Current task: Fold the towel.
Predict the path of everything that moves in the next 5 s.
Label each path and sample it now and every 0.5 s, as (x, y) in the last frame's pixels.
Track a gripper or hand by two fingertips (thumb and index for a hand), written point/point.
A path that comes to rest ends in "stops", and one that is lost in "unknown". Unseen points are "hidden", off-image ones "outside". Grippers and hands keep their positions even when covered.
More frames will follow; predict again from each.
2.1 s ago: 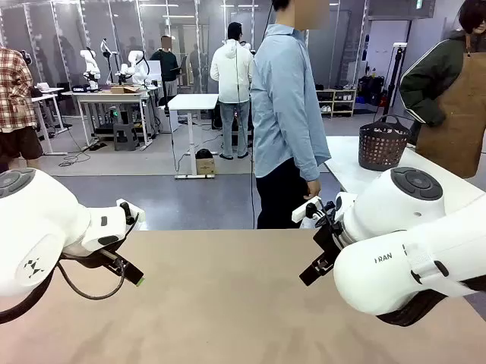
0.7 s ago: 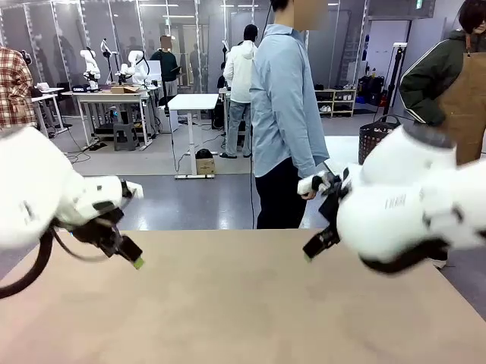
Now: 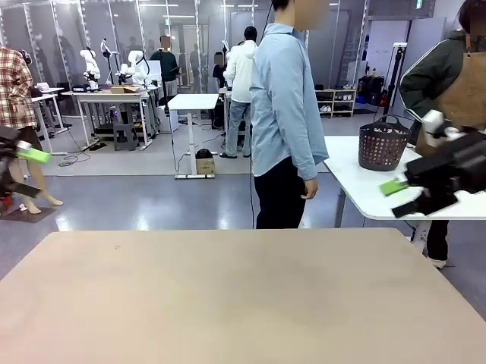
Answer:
black perforated basket: (384, 146) (384, 146) (384, 146) (382, 145) (373, 142) (352, 149) (316, 165) (289, 188) (305, 217) (324, 234) (325, 237)
pink towel: (383, 149) (383, 149) (383, 149) (382, 148) (373, 142) (352, 148) (316, 166) (289, 189) (303, 217) (321, 235) (322, 241)
hand on the left: (311, 196)/(302, 198) (311, 196)/(302, 197) (320, 186)/(311, 189) (350, 151)/(347, 161) (359, 139)/(367, 149) (332, 150)/(340, 162) (286, 154)/(292, 173) (251, 161)/(253, 187) (263, 175)/(269, 190) (288, 192)/(306, 191) (323, 229)/(334, 231)
hand on the right: outside outside outside (336, 120)/(344, 129) (351, 126)/(357, 130) (330, 136)/(335, 139) (305, 143)/(311, 146) (293, 157)/(301, 159) (316, 183)/(327, 182) (337, 197)/(350, 196) (338, 199)/(350, 197)
robot's left gripper: (44, 163)/(38, 194) outside outside stops
robot's right gripper: (394, 216)/(383, 193) (472, 240)/(474, 203) outside stops

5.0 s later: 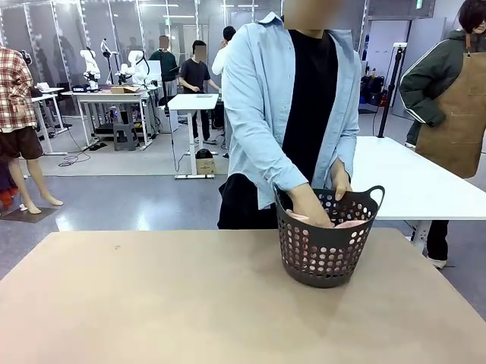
black perforated basket: (325, 237) (323, 233) (345, 236) stops
pink towel: (322, 241) (304, 141) (204, 200) (232, 255) (233, 256) (234, 256) (232, 255) (224, 252) (212, 247) (200, 244) (194, 247)
hand on the left: (323, 229)/(334, 231) (260, 105)/(267, 118) (204, 129)/(202, 144) (253, 223)/(251, 232) (213, 225)/(208, 232) (180, 226)/(173, 233) (170, 222)/(169, 233) (165, 191)/(168, 203) (164, 141)/(169, 153) (158, 108)/(165, 118) (132, 133)/(139, 144)
hand on the right: (338, 199)/(350, 197) (334, 193)/(346, 193) (362, 200)/(376, 198) (363, 179)/(377, 190) (309, 210)/(326, 216) (266, 233)/(282, 237) (267, 228)/(273, 237) (274, 196)/(274, 207) (286, 146)/(282, 155) (295, 112)/(289, 120) (296, 134)/(288, 145)

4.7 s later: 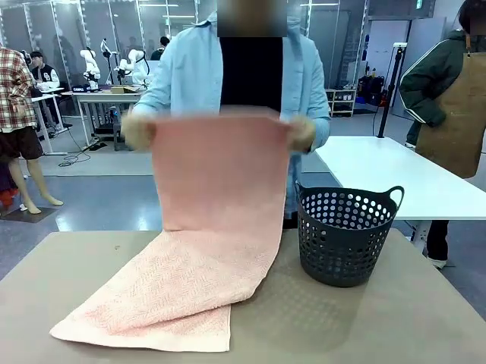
pink towel: (197, 244) (191, 250) (186, 254) (189, 253) (191, 252) (193, 252) (195, 252) stops
hand on the left: (150, 121)/(155, 130) (120, 141)/(128, 153) (98, 157)/(108, 171) (103, 156)/(110, 168) (108, 154)/(113, 166) (113, 154)/(118, 164) (117, 153)/(121, 162) (118, 152)/(123, 161) (118, 151)/(123, 160) stops
hand on the right: (293, 122)/(288, 131) (298, 141)/(288, 155) (303, 157)/(289, 173) (305, 154)/(292, 169) (308, 153)/(296, 167) (313, 154)/(303, 168) (318, 154)/(308, 168) (321, 154)/(310, 167) (321, 152)/(311, 165) (321, 151)/(311, 164) (323, 150)/(312, 162)
robot's left gripper: outside outside outside outside outside outside outside outside outside/(17, 108) (78, 135)/(94, 104) (108, 141)/(119, 113)
robot's right gripper: outside outside outside outside outside outside (466, 129)/(469, 137) (467, 121)/(473, 132) (397, 82)/(413, 103) (333, 90)/(353, 115) (311, 105)/(329, 131)

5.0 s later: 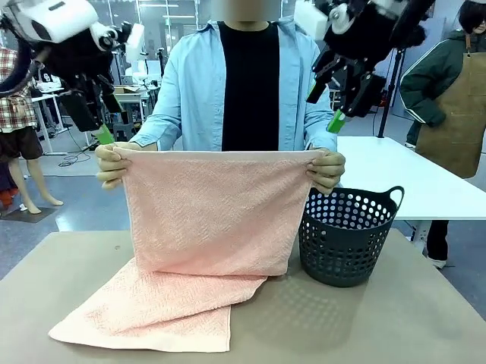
hand on the left: (117, 148)/(121, 157) (115, 148)/(119, 158) (112, 147)/(116, 158) (110, 146)/(115, 156) (109, 145)/(114, 155) (109, 145)/(113, 155) (106, 143)/(111, 153) (104, 142)/(109, 152) (104, 143)/(108, 153) (106, 153)/(101, 166) (126, 206)/(123, 223)
hand on the right: (323, 150)/(312, 162) (321, 150)/(311, 159) (320, 148)/(310, 156) (318, 145)/(309, 153) (317, 143)/(308, 151) (317, 143)/(308, 151) (316, 142)/(307, 151) (314, 142)/(305, 150) (314, 142)/(305, 151) (308, 139)/(322, 149) (297, 196)/(294, 212)
robot's left gripper: (108, 141)/(119, 113) (125, 151)/(131, 122) (128, 154)/(132, 125) (133, 156)/(139, 128) (138, 163)/(146, 138) (143, 171)/(147, 159) (145, 169)/(146, 166) stops
robot's right gripper: (311, 105)/(329, 131) (297, 129)/(308, 153) (295, 129)/(303, 154) (288, 132)/(297, 155) (276, 141)/(284, 161) (277, 159)/(281, 170) (278, 162)/(281, 170) (279, 166)/(279, 166) stops

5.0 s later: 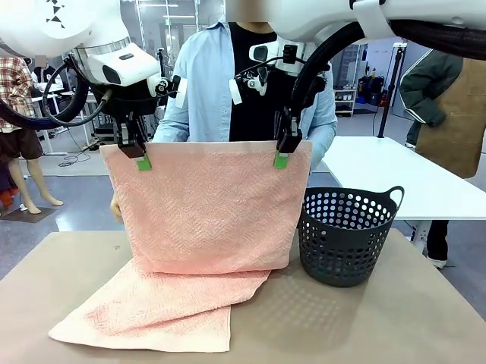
pink towel: (192, 242) (192, 242) (200, 231) (207, 221) (209, 220) (208, 226) (207, 226) (208, 218) stops
hand on the left: (126, 206)/(123, 223) (127, 246)/(115, 257) (144, 240)/(135, 250) (161, 234)/(155, 243) (166, 225)/(161, 234) (163, 215)/(158, 225) (157, 193)/(152, 205) (144, 154)/(144, 167) (131, 127)/(133, 139) (118, 140)/(116, 150) (111, 140)/(109, 147)
hand on the right: (297, 196)/(294, 212) (279, 231)/(277, 247) (273, 228)/(271, 243) (268, 225)/(265, 240) (270, 218)/(267, 232) (276, 208)/(274, 220) (278, 190)/(279, 201) (275, 160)/(281, 170) (279, 137)/(288, 148) (304, 143)/(307, 156) (306, 140)/(310, 155)

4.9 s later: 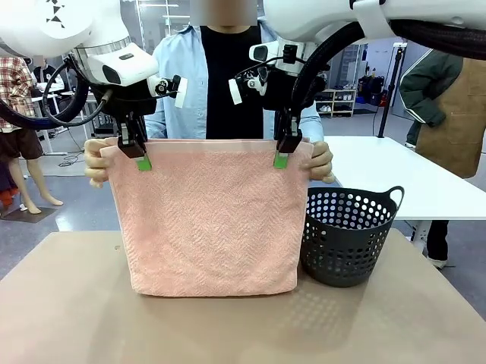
hand on the left: (111, 140)/(109, 146) (112, 140)/(111, 148) (112, 140)/(114, 150) (113, 139)/(116, 151) (113, 137)/(117, 148) (112, 135)/(116, 145) (110, 133)/(114, 143) (108, 131)/(112, 142) (106, 133)/(109, 143) (104, 134)/(108, 144) (105, 151)/(106, 164)
hand on the right: (306, 140)/(311, 155) (307, 140)/(307, 154) (307, 140)/(302, 152) (308, 139)/(299, 150) (309, 136)/(299, 147) (310, 134)/(299, 144) (308, 131)/(298, 142) (307, 129)/(297, 140) (305, 128)/(296, 140) (303, 129)/(295, 141) (300, 142)/(293, 155)
robot's left gripper: (147, 168)/(147, 168) (147, 168)/(147, 168) (146, 172)/(148, 163) (145, 172)/(149, 159) (134, 149)/(141, 126) (135, 128)/(145, 105) (141, 150)/(150, 129) (146, 162)/(149, 154) (148, 160)/(148, 158) stops
robot's right gripper: (278, 166)/(278, 167) (278, 166)/(279, 167) (278, 164)/(279, 168) (277, 153)/(282, 168) (282, 122)/(289, 143) (281, 105)/(287, 125) (275, 128)/(281, 146) (274, 151)/(276, 157) stops

